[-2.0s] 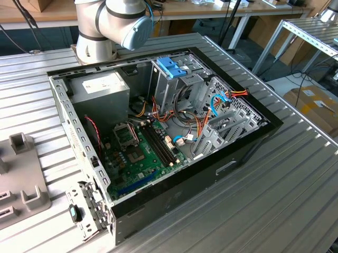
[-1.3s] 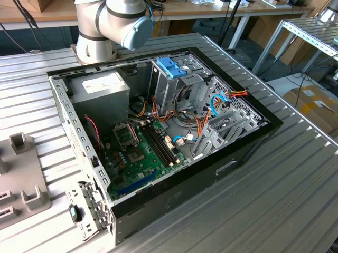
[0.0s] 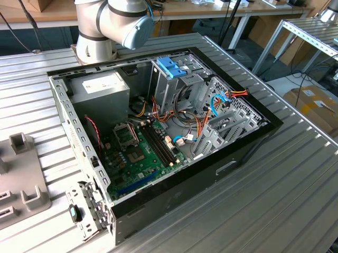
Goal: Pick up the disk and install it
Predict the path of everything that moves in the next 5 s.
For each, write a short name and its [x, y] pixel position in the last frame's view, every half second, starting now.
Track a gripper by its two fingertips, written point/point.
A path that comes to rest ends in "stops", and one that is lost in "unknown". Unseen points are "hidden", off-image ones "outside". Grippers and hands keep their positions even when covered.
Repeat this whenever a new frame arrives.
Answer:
hard disk in blue caddy: hidden hidden hidden [1, 83] [2, 69] [3, 54] [5, 49] [8, 46] [12, 45] [17, 44] [21, 43]
gripper: outside outside outside outside outside outside outside outside outside outside [7, 18]/[10, 26]

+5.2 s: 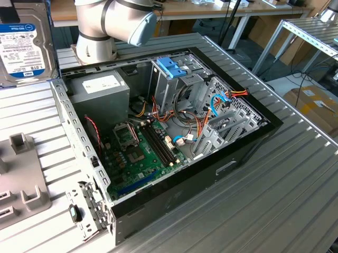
hard disk in blue caddy: [23, 43] [34, 41] [44, 40] [53, 39] [67, 37] [83, 36] [96, 34] [98, 34] [101, 33] [103, 33] [104, 33]
gripper: [11, 17]/[15, 26] [26, 16]/[30, 24] [40, 15]/[44, 23] [53, 14]/[57, 22] [66, 13]/[71, 20] [82, 12]/[87, 19] [100, 11]/[105, 18] [103, 10]/[108, 17] stops

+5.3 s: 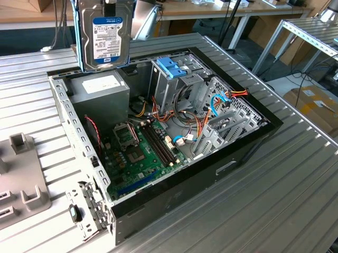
hard disk in blue caddy: [104, 33] [105, 33] [106, 33] [106, 33] [107, 33] [116, 33] [127, 32] [138, 31] [151, 30] [160, 28] [168, 27]
gripper: [105, 10]/[110, 17] [105, 10]/[111, 17] [106, 10]/[112, 17] [106, 10]/[112, 17] [108, 10]/[113, 17] [116, 9]/[121, 16] [129, 9]/[134, 15] [139, 8]/[145, 14] [151, 7]/[157, 13] [164, 7]/[170, 12] [173, 6]/[179, 12]

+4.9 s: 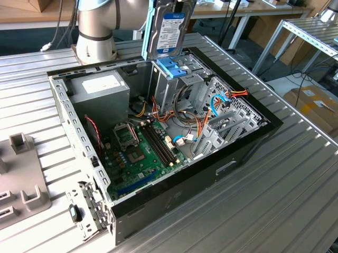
hard disk in blue caddy: [168, 27] [170, 27] [172, 27] [174, 27] [177, 27] [178, 28] [179, 29] [181, 30] [181, 30] stops
gripper: [171, 6]/[177, 12] [179, 6]/[185, 11] [180, 6]/[186, 11] [180, 5]/[186, 11] [181, 6]/[187, 11] [182, 7]/[188, 12] [183, 7]/[189, 13] [184, 8]/[191, 14] [185, 9]/[192, 14] stops

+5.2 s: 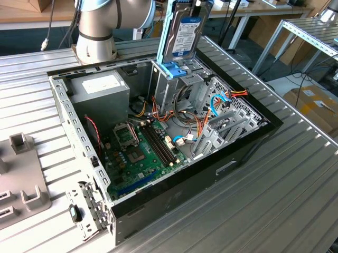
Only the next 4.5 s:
hard disk in blue caddy: [184, 31] [184, 32] [185, 32] [186, 32] [187, 33] [188, 33] [188, 33] stops
gripper: [187, 10]/[194, 16] [188, 10]/[195, 16] [189, 11]/[196, 17] [190, 11]/[196, 17] [190, 12]/[197, 17] [191, 12]/[198, 18] [192, 13]/[199, 18] stops

